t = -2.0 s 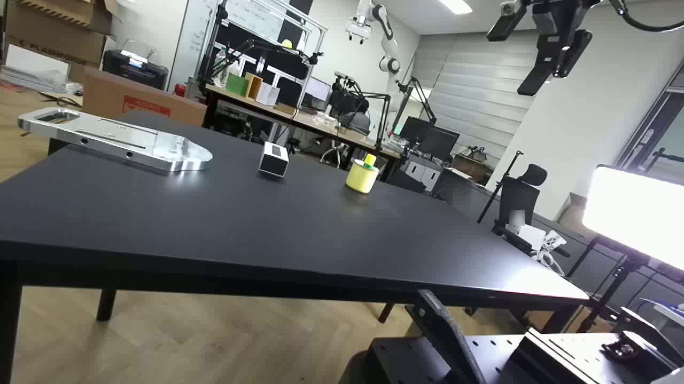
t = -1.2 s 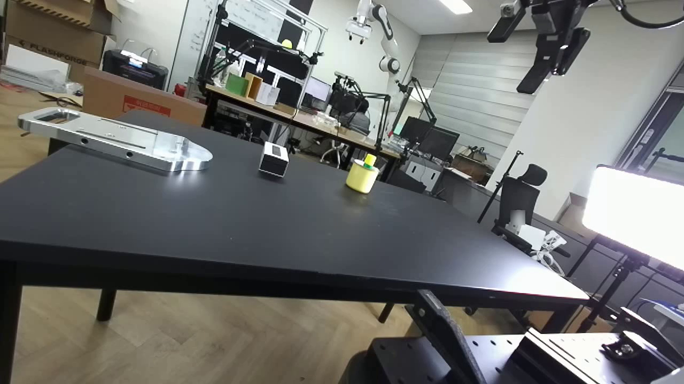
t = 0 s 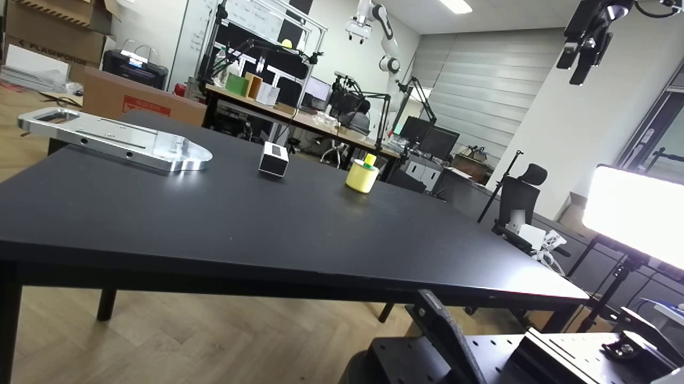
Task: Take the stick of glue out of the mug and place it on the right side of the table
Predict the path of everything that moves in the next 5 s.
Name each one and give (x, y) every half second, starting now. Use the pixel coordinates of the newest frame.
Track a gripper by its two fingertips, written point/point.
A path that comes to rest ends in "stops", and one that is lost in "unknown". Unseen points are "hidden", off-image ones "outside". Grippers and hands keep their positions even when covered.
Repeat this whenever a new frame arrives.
gripper: (573, 83)/(562, 69) (572, 82)/(562, 67) (570, 82)/(560, 68) (524, 104)/(515, 98) (470, 115)/(462, 114) (448, 114)/(438, 111) (448, 114)/(438, 112) (431, 126)/(420, 126) (404, 143)/(393, 141) (389, 155)/(378, 153) (380, 159)/(368, 158)

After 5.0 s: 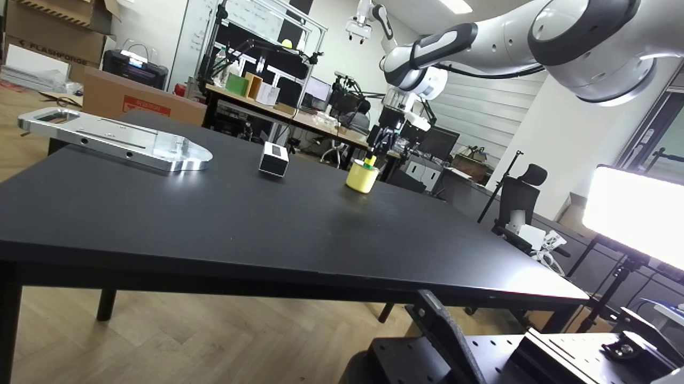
green and yellow glue stick: (366, 171) (366, 171) (367, 171) (375, 153) (384, 135) (406, 124) (456, 134) (486, 162) (501, 193) (495, 206) (490, 218)
gripper: (380, 159)/(368, 158) (375, 160)/(365, 159) (372, 165)/(367, 165) (378, 159)/(374, 158) (389, 129)/(385, 128) (411, 115)/(407, 115) (460, 125)/(456, 125) (504, 159)/(498, 158) (510, 188)/(503, 187) (501, 205)/(495, 203) (496, 214)/(490, 213)

